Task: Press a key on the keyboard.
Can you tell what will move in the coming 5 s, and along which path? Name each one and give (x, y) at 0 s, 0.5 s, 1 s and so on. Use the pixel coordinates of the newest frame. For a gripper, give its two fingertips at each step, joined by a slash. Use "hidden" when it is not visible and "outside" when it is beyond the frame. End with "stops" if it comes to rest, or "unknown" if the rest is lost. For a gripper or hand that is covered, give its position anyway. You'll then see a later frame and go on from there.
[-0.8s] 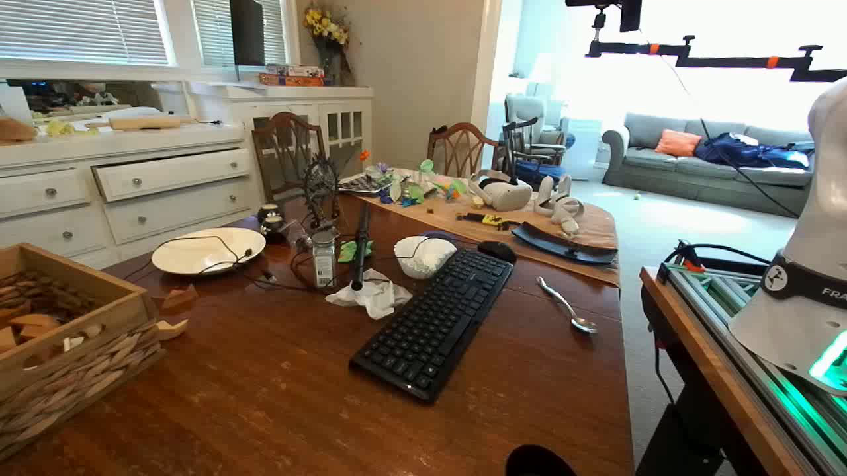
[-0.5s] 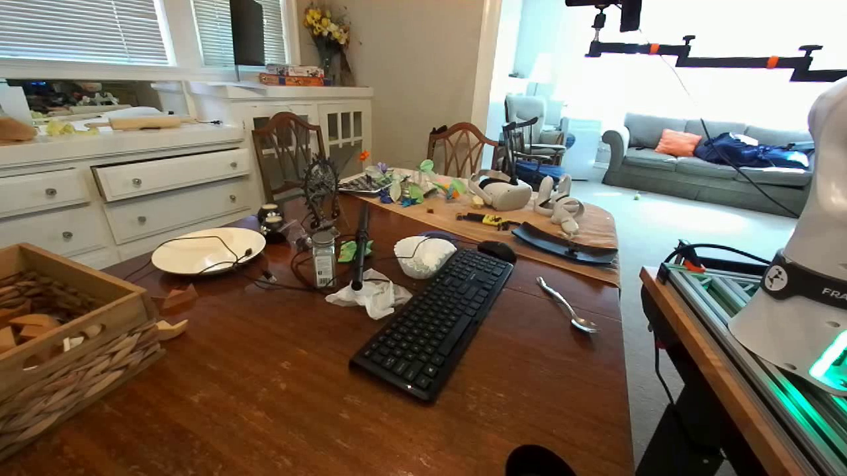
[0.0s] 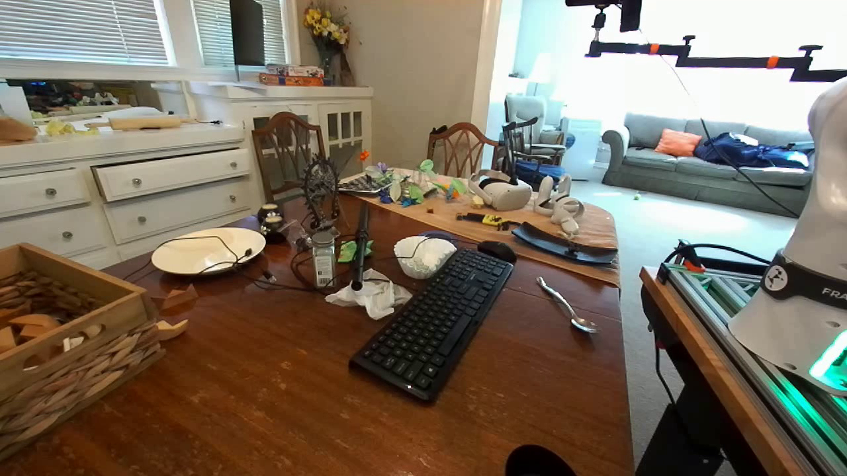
gripper: (627, 31)/outside (627, 31)/outside (606, 44)/(606, 18) (554, 91)/(543, 84) (503, 131)/(495, 134) (489, 144)/(481, 147) (495, 158)/(490, 163) (502, 199)/(499, 204) (494, 224)/(494, 224) (485, 228)/(485, 229) (483, 229)/(483, 229)

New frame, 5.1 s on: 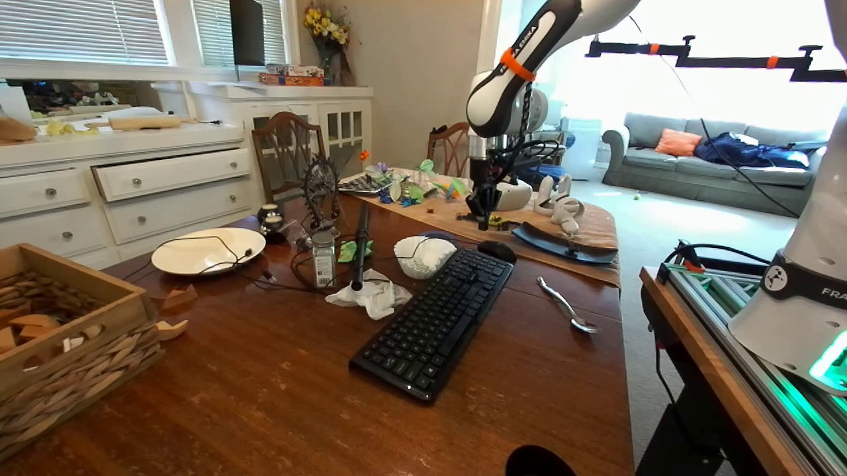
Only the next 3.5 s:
gripper: (484, 230)/(484, 230) (488, 240)/(488, 241) (486, 240)/(486, 240) (485, 242)/(484, 243) (480, 244)/(480, 244) (478, 240)/(478, 240) (494, 221)/(489, 224) (509, 195)/(497, 207)

